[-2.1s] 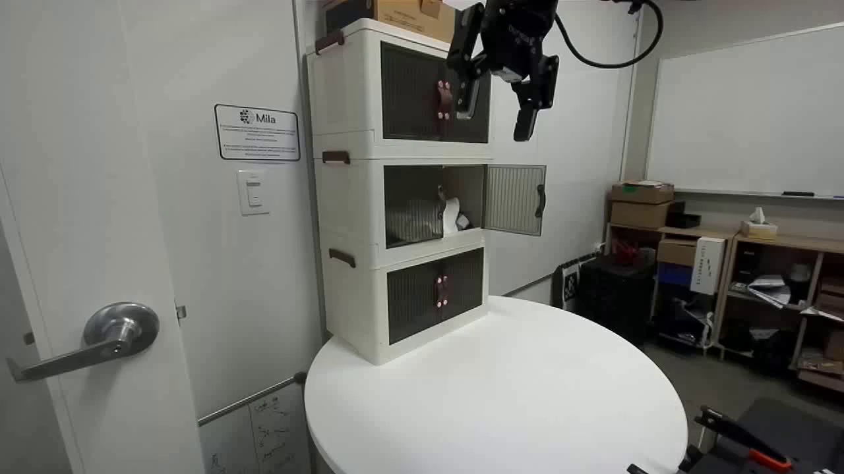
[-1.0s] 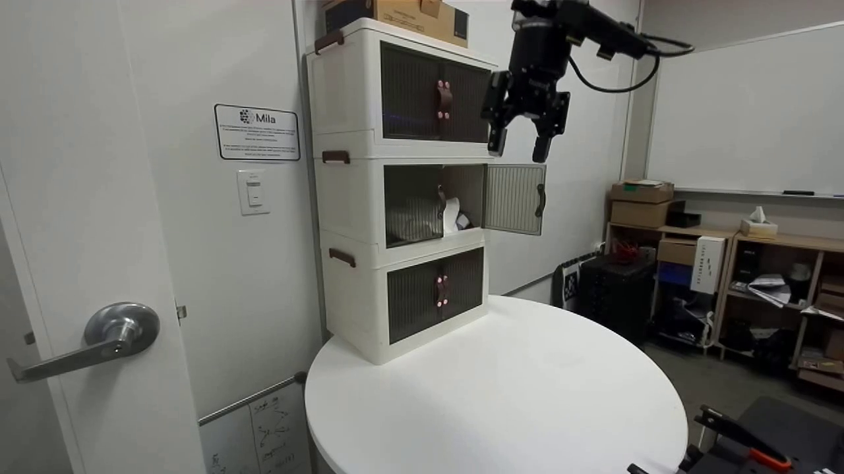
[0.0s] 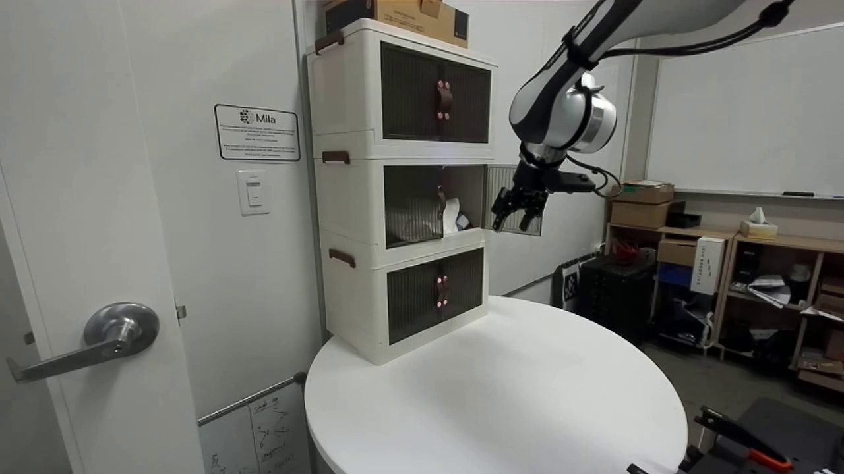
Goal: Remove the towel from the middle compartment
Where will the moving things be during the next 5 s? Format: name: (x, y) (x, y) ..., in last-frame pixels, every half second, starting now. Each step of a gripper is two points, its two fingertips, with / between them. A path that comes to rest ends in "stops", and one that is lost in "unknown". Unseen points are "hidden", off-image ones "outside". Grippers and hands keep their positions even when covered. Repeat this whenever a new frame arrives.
gripper: (521, 230)/(497, 232) (502, 216)/(478, 216) (481, 212)/(458, 208) (478, 218)/(456, 215) (479, 217)/(457, 214) (466, 225)/(444, 222) (462, 225)/(447, 222) (467, 223)/(446, 219) (463, 226)/(442, 222) (448, 227)/(436, 225) (443, 222)/(440, 222)

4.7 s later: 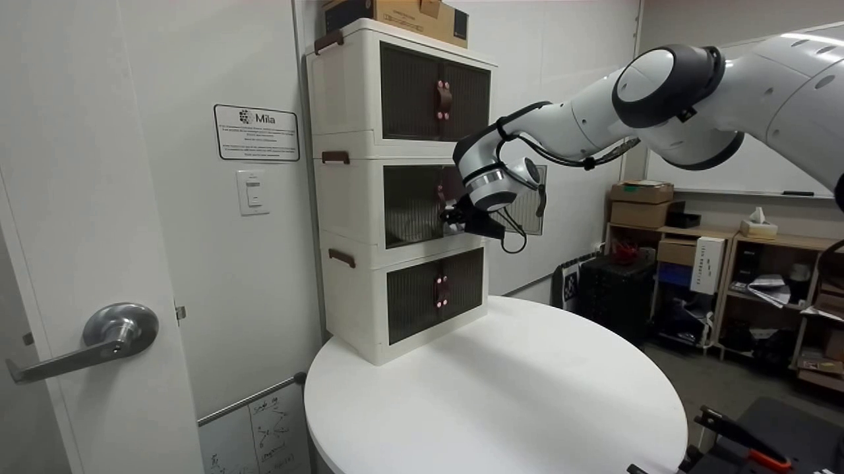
white towel with red stripes: (447, 219) (447, 217) (459, 213) (473, 210) (513, 274) (550, 345) (574, 402) (575, 406) (574, 413) stops
gripper: (444, 225)/(438, 224) (446, 220)/(442, 219) (466, 205)/(463, 204) (484, 206)/(481, 204) (525, 245)/(522, 243) (555, 334)/(551, 332) (578, 389)/(574, 389) (583, 391)/(576, 391) (599, 394)/(579, 394) (597, 367)/(569, 370) (571, 290)/(544, 294)

